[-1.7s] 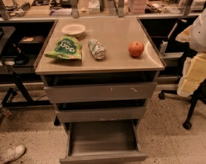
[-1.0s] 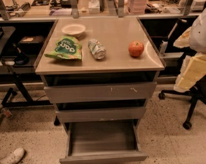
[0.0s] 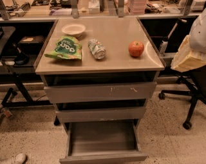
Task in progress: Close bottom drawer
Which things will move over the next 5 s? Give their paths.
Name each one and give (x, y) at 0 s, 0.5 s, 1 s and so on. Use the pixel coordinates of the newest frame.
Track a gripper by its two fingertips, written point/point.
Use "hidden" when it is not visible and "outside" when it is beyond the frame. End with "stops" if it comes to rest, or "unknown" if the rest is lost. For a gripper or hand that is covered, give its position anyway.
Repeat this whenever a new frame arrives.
robot gripper with yellow fingers: (173, 69)/(172, 63) (173, 73)/(173, 66) (170, 92)/(169, 86) (163, 119)/(163, 114) (160, 134)/(160, 129) (157, 137)/(157, 132) (150, 143)/(151, 138) (145, 148)/(146, 143) (143, 152)/(144, 148) (140, 160)/(140, 156) (138, 162)/(139, 159)

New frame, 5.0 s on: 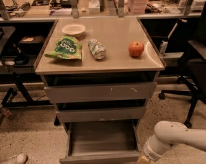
gray wooden drawer: (103, 142) (103, 142) (103, 142) (103, 142) (103, 142) (103, 142) (103, 142) (103, 139) (103, 135) (102, 133) (102, 133)
robot gripper with yellow fingers: (138, 162)/(139, 159) (137, 163)/(138, 161) (136, 163)/(137, 163) (134, 163)/(135, 163) (132, 163)/(133, 163) (128, 163)/(129, 163) (126, 163)/(127, 162) (126, 159)/(126, 157) (126, 155)/(127, 153) (127, 152)/(128, 150) (127, 149)/(128, 147)

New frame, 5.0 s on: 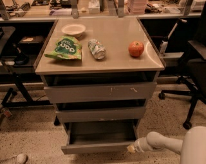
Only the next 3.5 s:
gray wooden drawer: (102, 133) (102, 128) (102, 125) (102, 122) (102, 121) (101, 119) stops
robot gripper with yellow fingers: (127, 149)/(128, 147) (126, 146)/(127, 143) (125, 142)/(126, 140) (124, 138)/(125, 136) (124, 135)/(124, 133) (123, 131)/(124, 129) (126, 132)/(127, 130) (128, 134)/(129, 132)

